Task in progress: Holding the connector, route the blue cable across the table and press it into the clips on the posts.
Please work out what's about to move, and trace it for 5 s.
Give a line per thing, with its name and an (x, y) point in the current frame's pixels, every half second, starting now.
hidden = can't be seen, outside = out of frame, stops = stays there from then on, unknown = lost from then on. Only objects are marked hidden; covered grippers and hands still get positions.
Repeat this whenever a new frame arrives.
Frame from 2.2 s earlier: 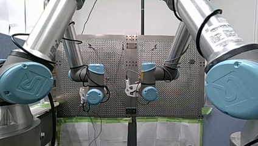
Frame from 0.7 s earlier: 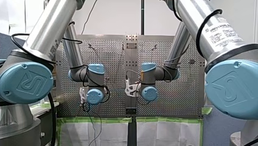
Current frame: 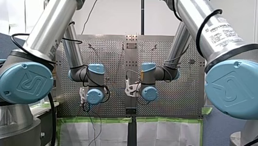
thin blue cable with connector: (95, 119) (95, 119) (95, 119) (95, 119) (95, 119) (95, 119) (95, 120) (94, 121) (95, 119) (92, 114) (89, 107)
robot's left gripper: (105, 88) (105, 88) (105, 88) (105, 88) (105, 88) (105, 88) (104, 92) (103, 94) (104, 90) (97, 83) (92, 75)
robot's right gripper: (138, 87) (138, 87) (138, 87) (138, 87) (138, 87) (138, 87) (139, 89) (139, 99) (134, 101) (126, 85) (122, 65)

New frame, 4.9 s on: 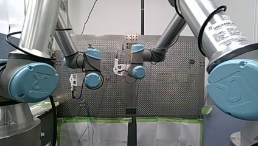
thin blue cable with connector: (89, 109) (88, 102) (86, 96) (84, 94) (83, 92) (82, 91) (83, 91) (84, 91) (85, 92) stops
robot's left gripper: (93, 78) (89, 66) (88, 56) (85, 54) (80, 49) (81, 46) (81, 46) (80, 45) (81, 48) (81, 50) (80, 52)
robot's right gripper: (122, 69) (120, 54) (116, 55) (114, 49) (113, 46) (113, 42) (113, 46) (113, 46) (113, 43) (113, 44) (114, 41)

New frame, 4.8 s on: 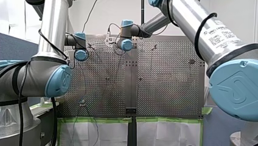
robot's left gripper: (81, 51) (80, 52) (77, 55) (77, 57) (80, 53) (83, 50) (90, 45) (92, 45) (93, 46) (95, 46) (96, 45)
robot's right gripper: (113, 43) (115, 39) (112, 41) (111, 47) (112, 50) (113, 51) (113, 51) (114, 51) stops

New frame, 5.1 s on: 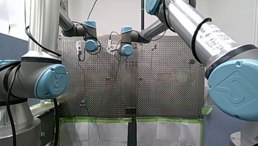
thin blue cable with connector: (85, 89) (85, 89) (85, 89) (85, 89) (85, 89) (87, 91) (90, 94) (90, 98) (90, 100) (93, 101) (94, 100)
robot's left gripper: (96, 45) (95, 45) (96, 45) (95, 45) (95, 44) (96, 48) (96, 56) (95, 68) (97, 73) (97, 79) (98, 80)
robot's right gripper: (116, 52) (116, 52) (116, 52) (116, 52) (116, 53) (117, 57) (118, 64) (119, 70) (119, 75) (120, 76) (122, 77)

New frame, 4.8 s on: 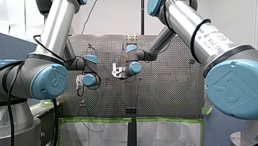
thin blue cable with connector: (94, 100) (93, 100) (93, 99) (94, 96) (94, 95) (94, 95) (94, 95) (94, 94) (94, 94) (94, 93) (94, 92)
robot's left gripper: (98, 80) (98, 80) (98, 81) (97, 78) (98, 77) (96, 79) (96, 80) (98, 79) (100, 76) (105, 76) (114, 76)
robot's right gripper: (121, 77) (123, 78) (126, 79) (128, 78) (130, 75) (130, 74) (130, 74) (129, 75) (129, 75) (130, 77) (132, 78)

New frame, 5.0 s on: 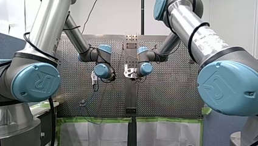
thin blue cable with connector: (94, 92) (94, 91) (95, 91) (95, 91) (95, 91) (94, 89) (94, 85) (93, 82) (93, 78) (94, 78) (95, 77)
robot's left gripper: (114, 76) (115, 74) (116, 77) (115, 78) (115, 77) (114, 72) (114, 64) (112, 53) (112, 40) (114, 47) (112, 46)
robot's right gripper: (132, 78) (132, 78) (133, 78) (133, 78) (133, 78) (133, 71) (131, 59) (132, 48) (135, 43) (137, 44) (139, 46)

